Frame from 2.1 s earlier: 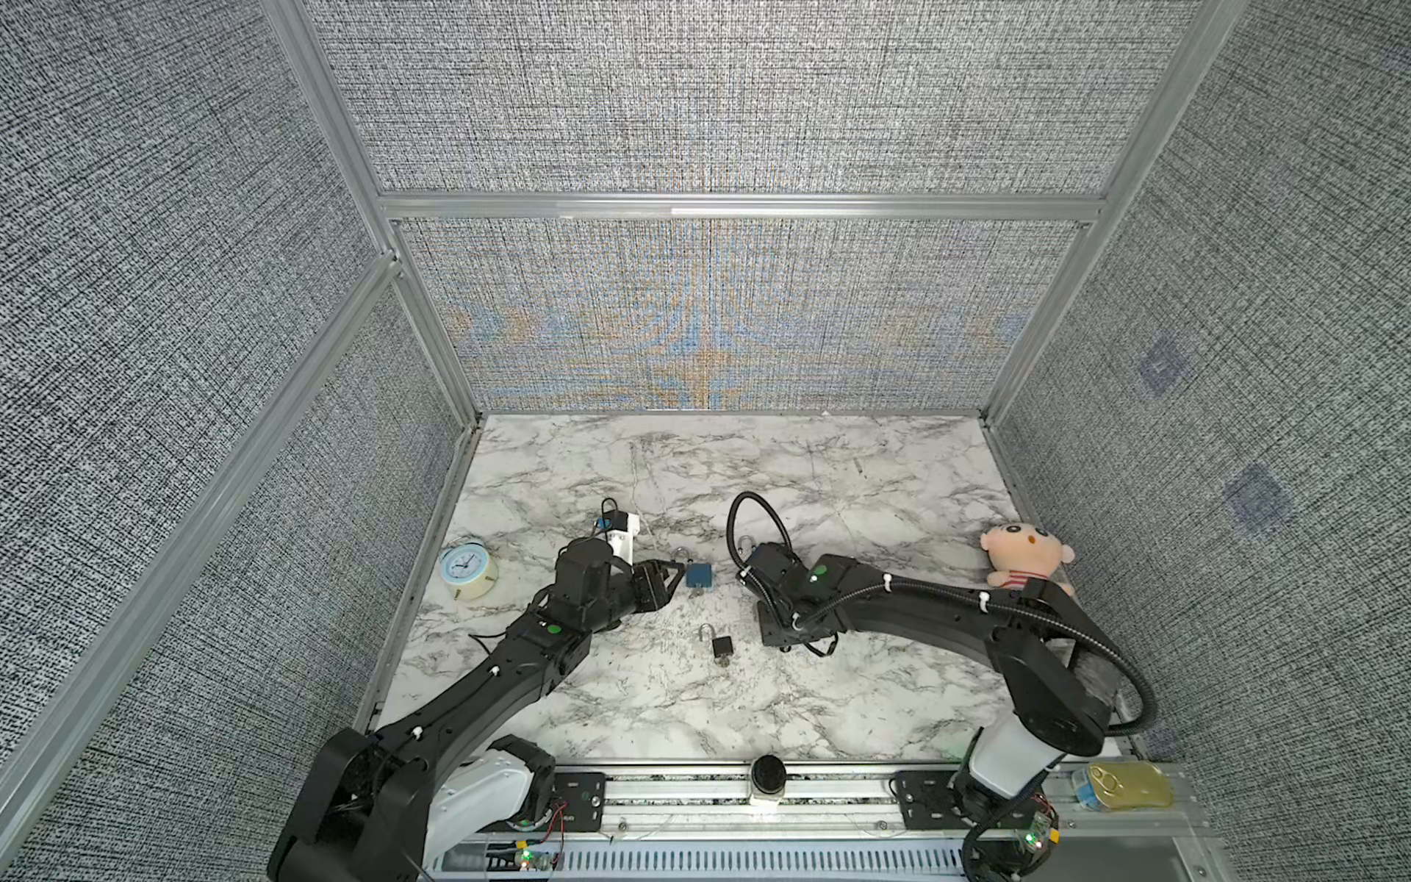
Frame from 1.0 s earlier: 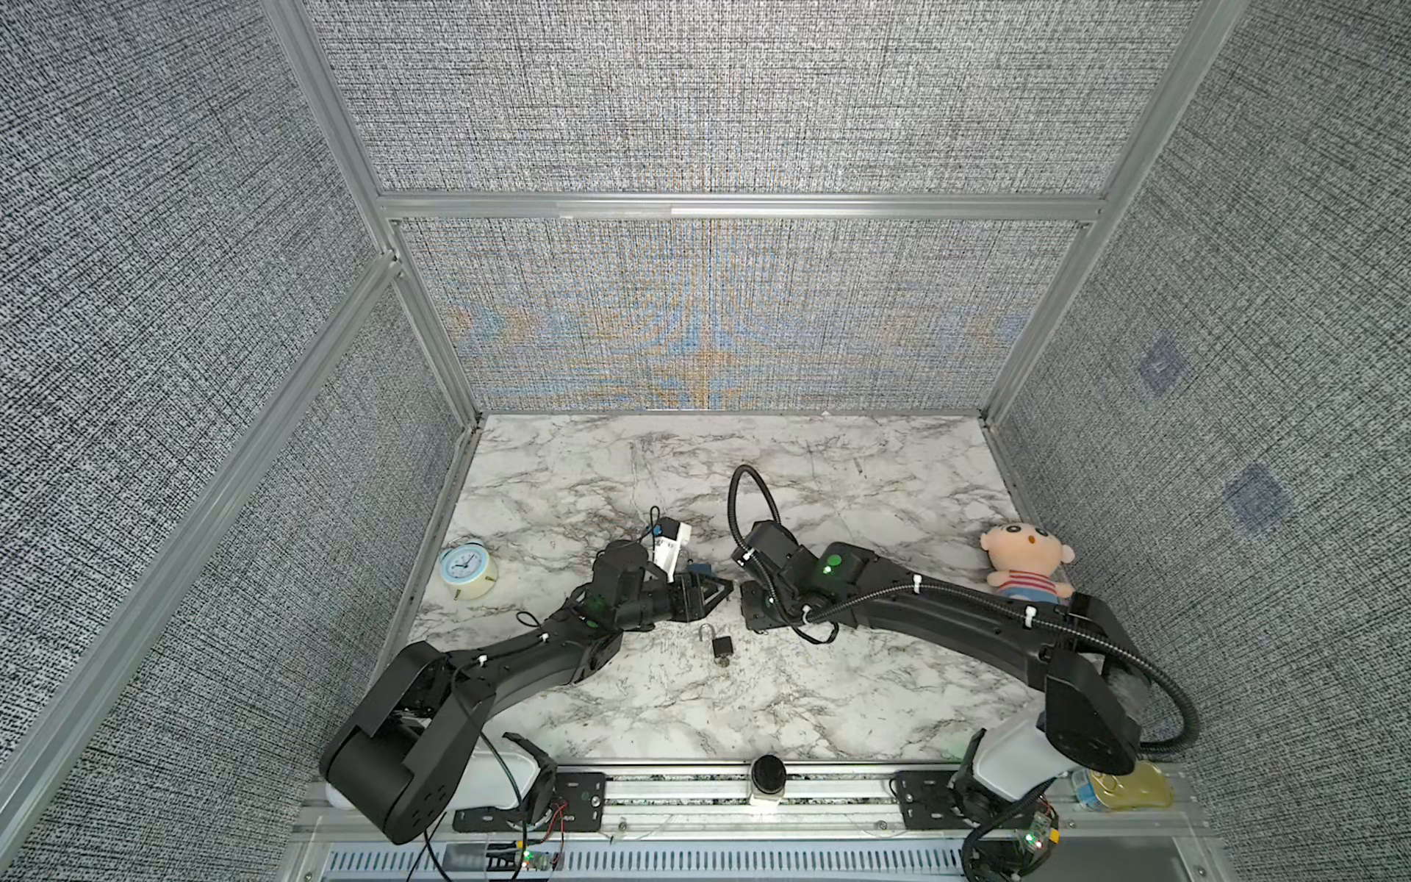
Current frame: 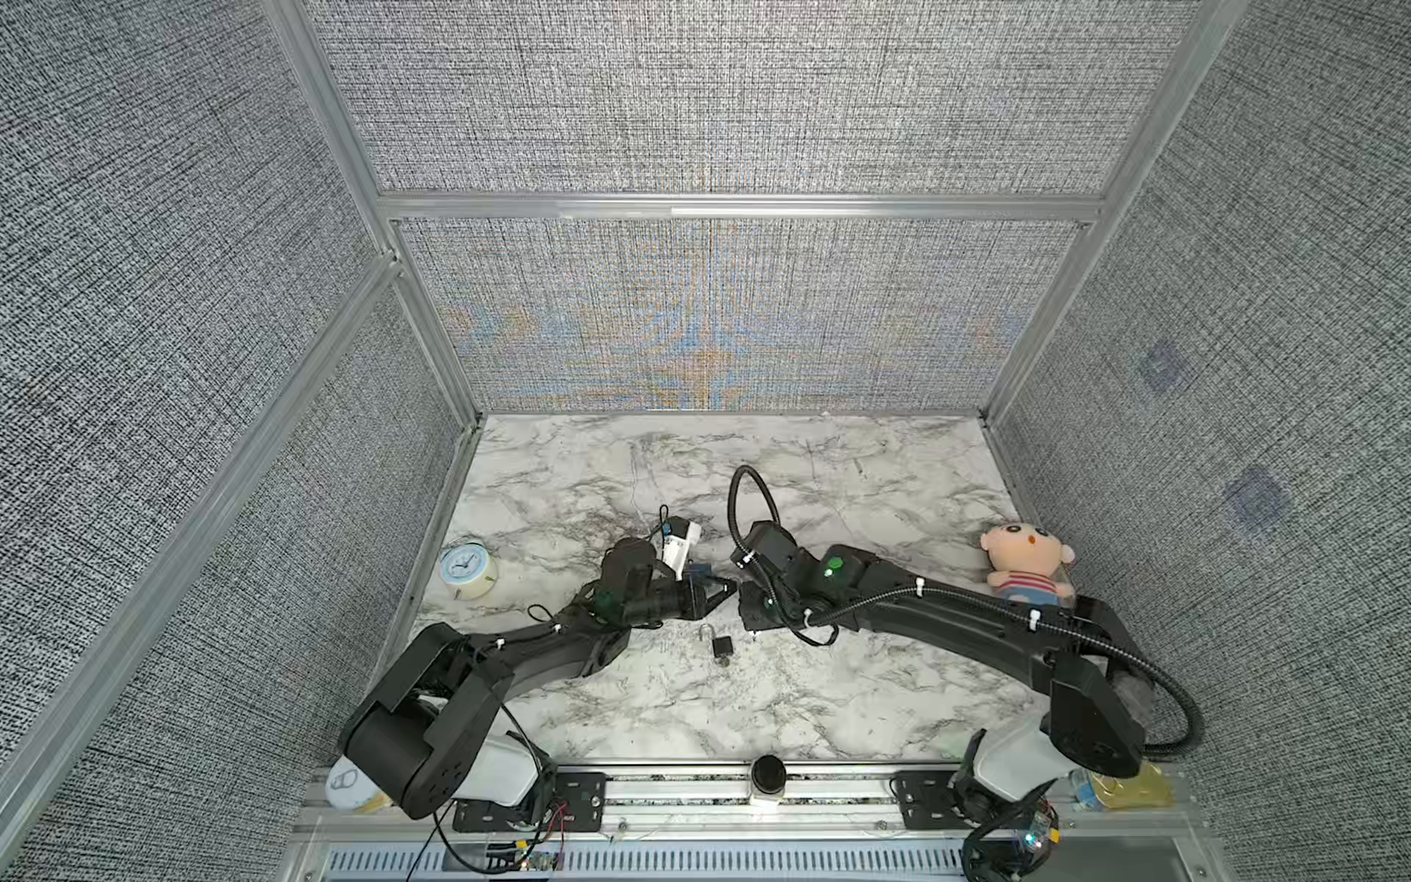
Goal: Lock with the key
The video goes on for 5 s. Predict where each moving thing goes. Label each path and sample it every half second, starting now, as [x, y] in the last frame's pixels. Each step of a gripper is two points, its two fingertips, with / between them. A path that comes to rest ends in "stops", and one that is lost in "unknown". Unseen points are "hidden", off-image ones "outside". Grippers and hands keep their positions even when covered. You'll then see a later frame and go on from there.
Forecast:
blue padlock: hidden hidden hidden [732, 547] [735, 536] [736, 534] [754, 527] [764, 544] [768, 566] [771, 587] [774, 609]
small silver key: hidden hidden hidden [736, 573] hidden hidden hidden [776, 576] [779, 593] [783, 614] [787, 635]
robot's left gripper: [733, 587]/[734, 587] [732, 581]/[734, 581] [721, 543]/[723, 543] [716, 526]/[718, 525] [722, 518]/[724, 517] [724, 513]/[726, 512] [716, 514]/[730, 509] [728, 488]/[745, 487] [727, 537]/[740, 541] [731, 566]/[742, 572] [750, 571]/[760, 576]
robot's right gripper: [744, 610]/[761, 608] [733, 603]/[762, 599] [746, 590]/[775, 585] [733, 570]/[762, 561] [731, 544]/[751, 539] [734, 538]/[737, 537] [752, 535]/[756, 534] [767, 549]/[769, 549] [777, 594]/[779, 594] [778, 620]/[780, 620] [778, 619]/[779, 618]

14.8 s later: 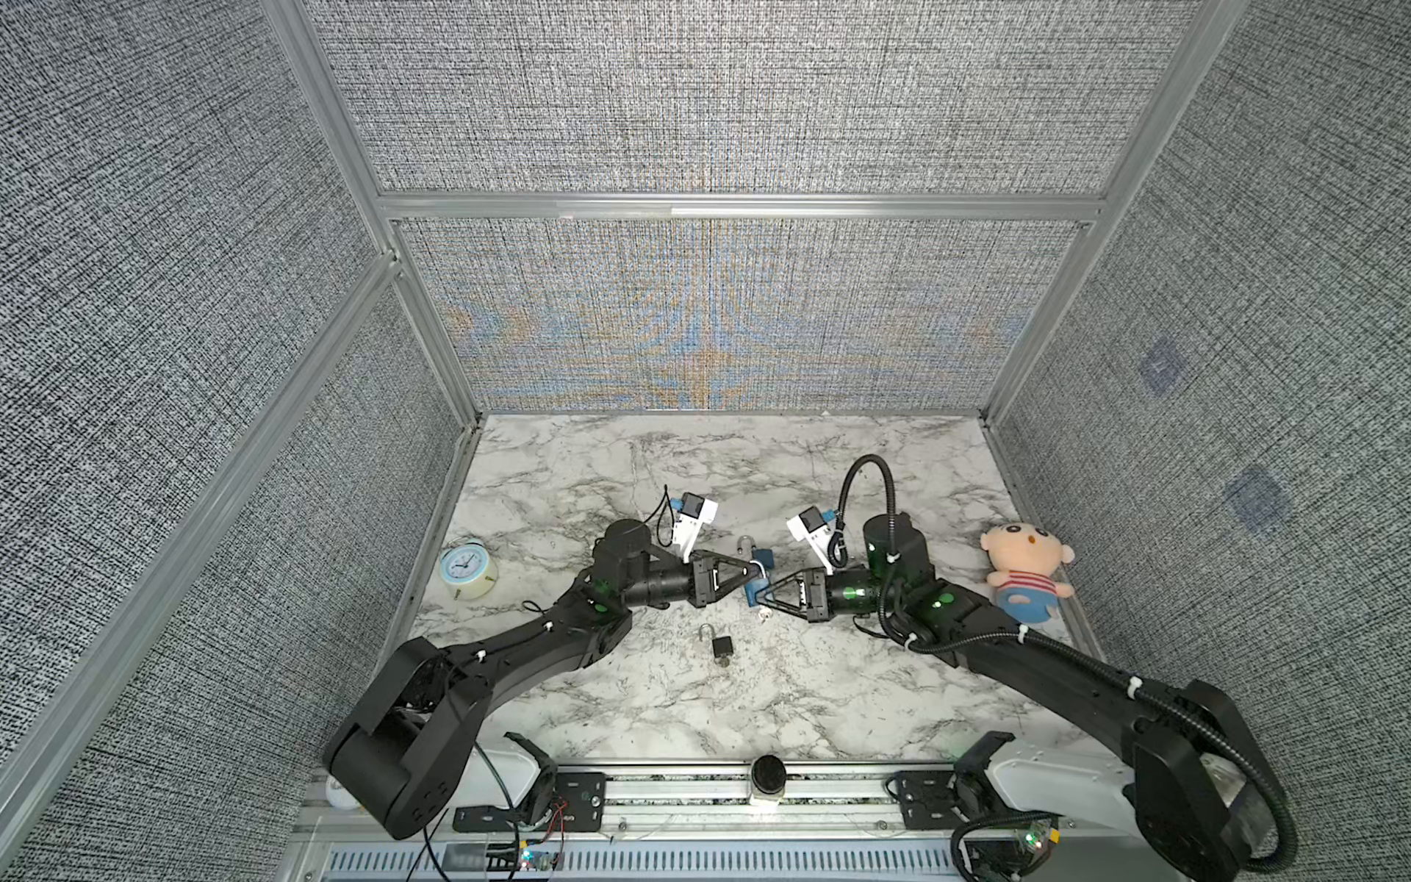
blue padlock: [756, 587] [756, 578] [758, 567] [758, 560] [757, 560] [754, 558] [747, 540] [752, 540] [805, 590] [855, 613] [854, 620]
small silver key: [767, 609] [767, 600] [767, 589] [767, 582] [766, 581] [765, 580] [765, 580] [789, 560] [856, 538] [873, 553] [872, 560]
robot's left gripper: [757, 571]/[758, 572] [755, 560]/[756, 561] [751, 547]/[752, 547] [750, 539]/[752, 539] [750, 538]/[751, 538] [745, 536]/[746, 536] [738, 522]/[740, 522] [744, 521]/[745, 521] [805, 573]/[807, 574] [855, 595]/[857, 595] [855, 604]/[858, 604]
robot's right gripper: [756, 597]/[757, 596] [767, 585]/[773, 583] [776, 586]/[781, 583] [767, 579]/[770, 577] [761, 579]/[761, 579] [765, 582]/[765, 582] [770, 589]/[771, 589] [794, 571]/[794, 571] [865, 546]/[866, 546] [878, 559]/[879, 560] [876, 566]/[877, 566]

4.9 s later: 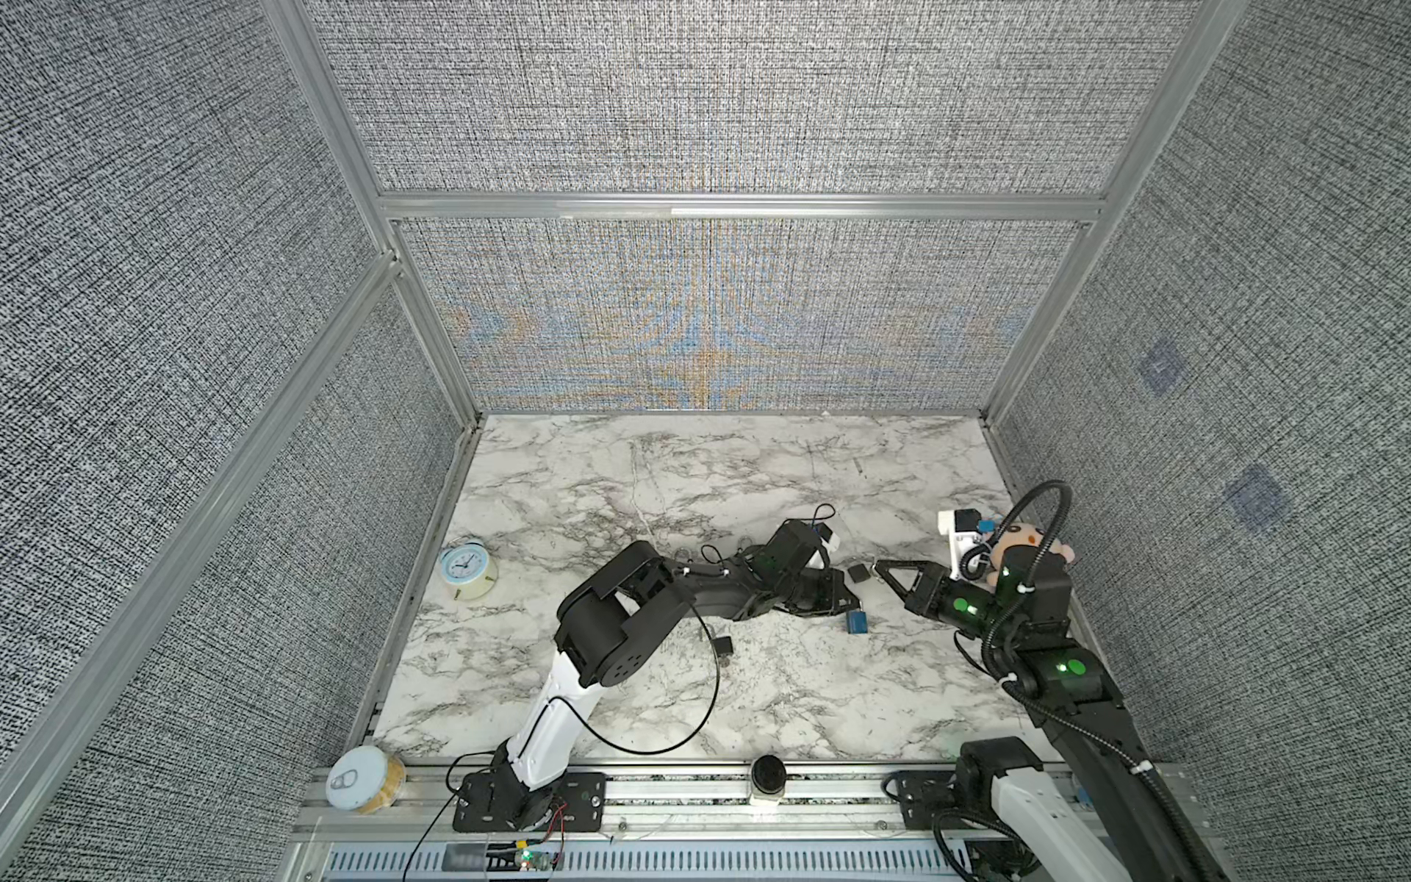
robot's left gripper: [857, 603]/[859, 603] [846, 608]/[856, 606] [834, 591]/[856, 588] [803, 560]/[825, 558] [749, 531]/[775, 534] [732, 541]/[758, 543] [730, 544]/[755, 546] [729, 546]/[754, 547] [695, 544]/[721, 541] [667, 550]/[691, 544] [656, 559]/[681, 552]
robot's right gripper: [877, 565]/[878, 565] [873, 564]/[873, 564] [876, 555]/[876, 555] [878, 567]/[879, 567] [870, 597]/[871, 597] [866, 614]/[867, 615] [863, 619]/[865, 620] [865, 602]/[875, 607] [829, 577]/[843, 579] [777, 550]/[795, 552] [750, 551]/[770, 552]

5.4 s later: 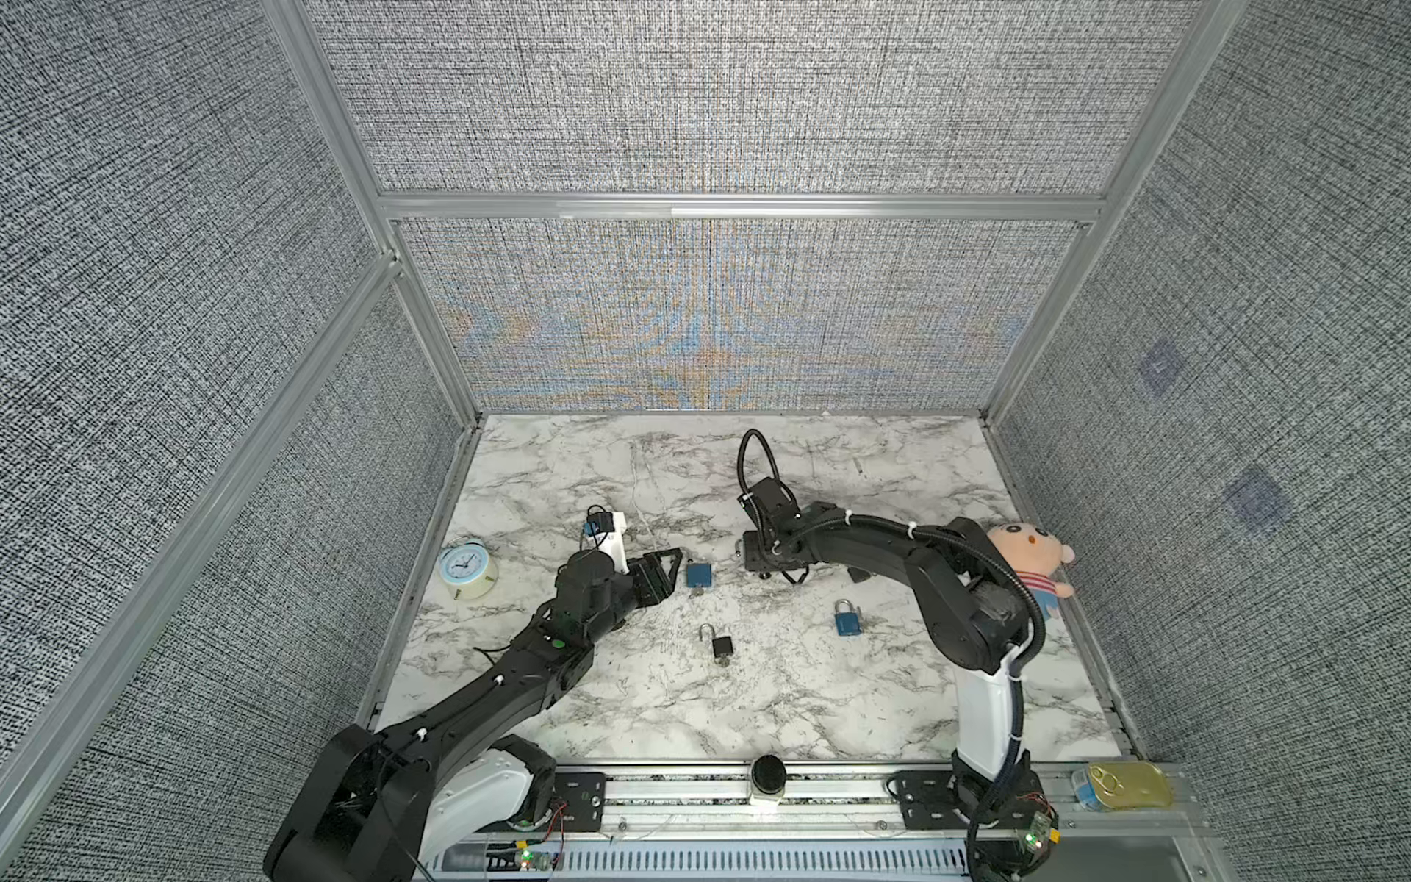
robot's left gripper: [655, 559]/[679, 552] [654, 556]/[678, 549] [655, 556]/[679, 549] [663, 552]/[687, 545] [691, 559]/[712, 554] [708, 562]/[725, 557] [715, 560]/[725, 558] [722, 558]/[723, 558] [720, 553]/[722, 553] [714, 534]/[716, 533] [722, 533]/[724, 532]

